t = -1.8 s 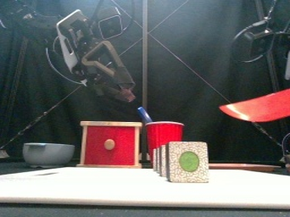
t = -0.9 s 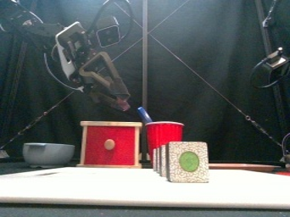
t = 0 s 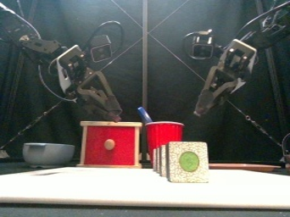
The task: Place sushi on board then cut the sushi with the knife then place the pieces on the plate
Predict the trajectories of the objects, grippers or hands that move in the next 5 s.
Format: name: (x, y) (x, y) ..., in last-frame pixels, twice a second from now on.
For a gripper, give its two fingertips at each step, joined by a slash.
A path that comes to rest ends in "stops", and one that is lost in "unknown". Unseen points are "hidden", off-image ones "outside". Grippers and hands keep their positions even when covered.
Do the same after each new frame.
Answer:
sushi piece with red centre: (164, 160) (164, 160) (164, 160) (166, 158) (175, 147) (198, 129) hidden hidden hidden hidden hidden
left gripper: (120, 119)/(116, 122) (116, 123)/(112, 126) (112, 127)/(108, 130) (110, 129)/(106, 131) (110, 129)/(106, 132) (110, 130)/(106, 132) (110, 130)/(106, 132) (110, 130)/(106, 132) (109, 131)/(105, 133) stops
right gripper: (196, 115)/(199, 115) (180, 132)/(183, 132) (164, 149)/(167, 149) (167, 158)/(169, 158) (176, 147)/(179, 147) (198, 134)/(201, 134) (199, 148)/(203, 147) (198, 157)/(201, 156) (186, 153)/(189, 153) (173, 149)/(176, 150) (171, 160)/(174, 160)

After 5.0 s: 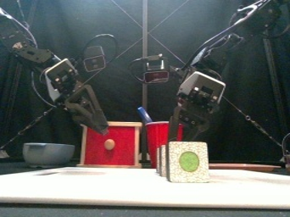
sushi piece with green centre: (169, 160) (193, 135) (217, 144) (219, 150) (221, 155) (222, 159) stops
sushi piece with red centre: (176, 161) (176, 161) (176, 161) (176, 161) (176, 161) (176, 161) (175, 160) (174, 160) (180, 154) (212, 141) (237, 151)
right gripper: (171, 160)/(174, 160) (193, 137)/(195, 137) (217, 145)/(219, 144) (212, 141)/(214, 139) (207, 136)/(209, 135) (201, 135)/(203, 134) (193, 144)/(196, 143) (186, 152)/(188, 152) (186, 154)/(187, 154) (218, 142)/(217, 141) (241, 152)/(240, 150)

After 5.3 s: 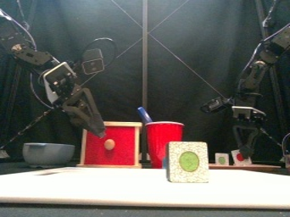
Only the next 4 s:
sushi piece with green centre: (188, 162) (188, 162) (188, 162) (188, 162) (195, 150) (202, 138) (213, 132) (225, 146) hidden
right gripper: (245, 158)/(244, 156) (236, 146)/(234, 145) (200, 125)/(203, 124) (182, 135)/(185, 135) (191, 133)/(193, 134) (199, 132)/(201, 132) (211, 133)/(213, 133) (224, 150)/(226, 148) (225, 159)/(228, 158)

